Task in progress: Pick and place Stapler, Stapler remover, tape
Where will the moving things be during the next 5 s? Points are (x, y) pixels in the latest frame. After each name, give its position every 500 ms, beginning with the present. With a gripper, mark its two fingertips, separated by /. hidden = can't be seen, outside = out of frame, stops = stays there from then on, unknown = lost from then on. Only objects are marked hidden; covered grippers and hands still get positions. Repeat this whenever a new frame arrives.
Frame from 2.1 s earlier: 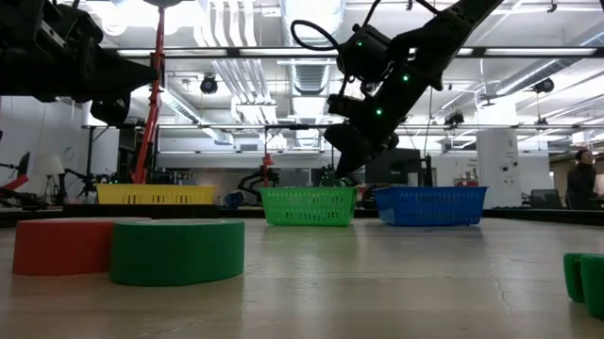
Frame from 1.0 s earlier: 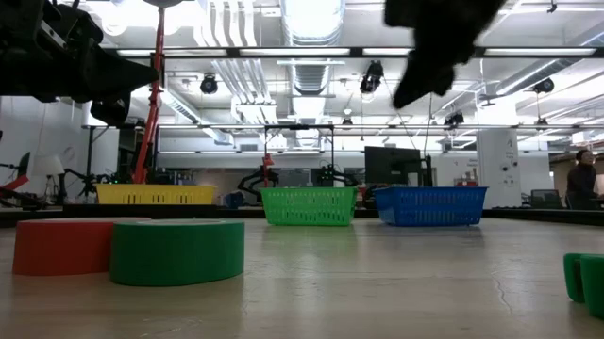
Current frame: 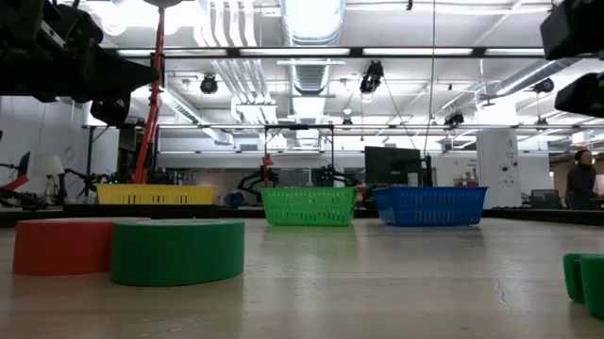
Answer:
dark staple remover: hidden hidden hidden hidden hidden (469, 167) (359, 143) (332, 160) (330, 183) hidden hidden
robot's right gripper: outside outside outside outside outside (466, 142)/(466, 142) (365, 125)/(365, 125) (344, 158)/(344, 158) (340, 177)/(340, 177) (337, 173)/(337, 173) (324, 157)/(329, 156)

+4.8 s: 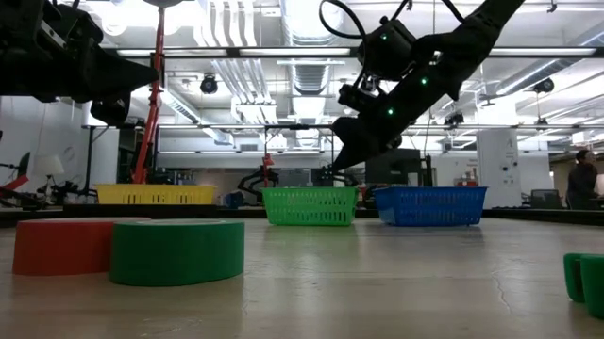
green tape roll: (177, 251) (177, 251) (177, 251) (177, 251) (177, 251) (177, 251) (177, 251) (177, 251) (177, 251) (178, 251) (202, 242)
robot's right gripper: (332, 169)/(335, 168) (317, 117)/(321, 120) (320, 77)/(323, 83) (322, 74)/(323, 80) (349, 66)/(346, 75) (343, 45)/(341, 53) (296, 63)/(296, 83) (227, 148)/(242, 170) (206, 192)/(225, 207) (200, 226)/(218, 233) (202, 234)/(210, 236)

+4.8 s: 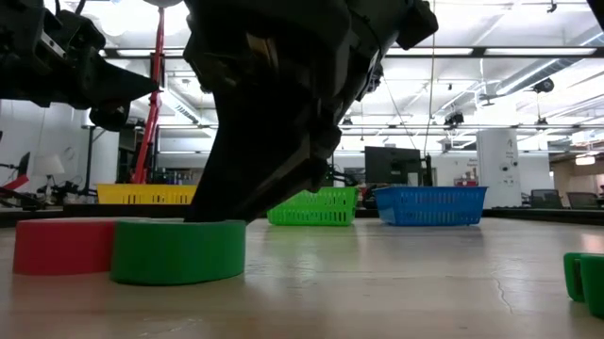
green tape roll: (178, 251) (237, 228) (295, 205) (373, 146) (402, 148) (401, 176) (399, 194) (398, 196) hidden hidden hidden
robot's right gripper: (197, 232)/(211, 237) (209, 230)/(212, 232) (293, 192)/(294, 192) (369, 134)/(370, 133) (402, 139)/(404, 138) (407, 175)/(409, 175) (403, 189)/(405, 189) (401, 190)/(406, 189) (381, 168)/(389, 169) (337, 104)/(338, 115) (317, 115)/(316, 123)

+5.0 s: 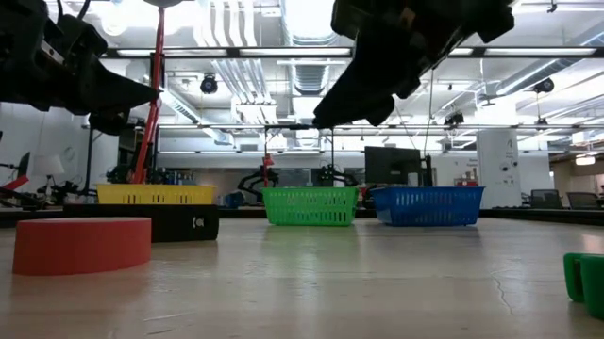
robot's left gripper: (152, 102)/(152, 101) (152, 105)/(152, 105) (152, 106)/(152, 105) (152, 106)/(152, 105) (152, 106)/(152, 105) (161, 81)/(160, 80) (166, 13)/(166, 12) (225, 38)/(224, 36) outside outside outside
robot's right gripper: (317, 115)/(316, 123) (402, 116)/(398, 121) (595, 132)/(579, 142) outside outside outside (529, 125)/(528, 125) (588, 138)/(586, 139) outside outside outside

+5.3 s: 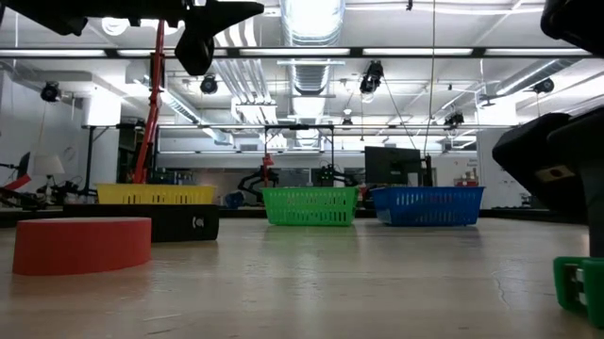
small green stapler: (586, 289) (545, 280) (437, 175) (375, 68) (359, 25) (352, 23) (343, 11) (339, 11) (340, 18) (280, 54) (206, 97)
robot's left gripper: (258, 1)/outside (258, 1)/outside outside (274, 7)/outside (323, 4)/outside (325, 15)/outside (324, 17)/outside (325, 15)/outside (325, 11)/(326, 2) (312, 47)/(314, 41) (201, 89)/(206, 88)
robot's right gripper: outside/(595, 303) (569, 297)/(535, 288) (462, 216)/(447, 215) (371, 60)/(369, 64) (365, 34)/(363, 39) (361, 34)/(359, 38) (351, 18)/(350, 24) (347, 17)/(346, 23) (348, 22)/(346, 29) (392, 68)/(383, 80) (414, 74)/(401, 88)

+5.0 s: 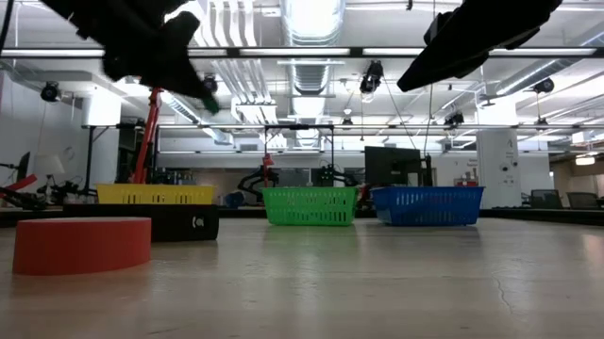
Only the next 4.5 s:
small green stapler: (206, 97) (169, 158) (164, 175) hidden hidden hidden hidden hidden hidden hidden
large black stapler: (142, 223) (142, 223) (142, 223) (142, 223) (142, 223) (142, 223) (133, 223) (147, 173) (157, 135) (153, 149)
robot's left gripper: (201, 89)/(206, 88) (164, 149)/(170, 149) (159, 160)/(170, 160) (167, 152)/(185, 150) (214, 149)/(225, 141) (210, 203)/(215, 202) (205, 206)/(206, 205) (223, 178)/(223, 178) (210, 106)/(211, 106) (195, 139)/(197, 141)
robot's right gripper: (414, 74)/(401, 88) (411, 76)/(400, 89) (413, 88)/(403, 97) stops

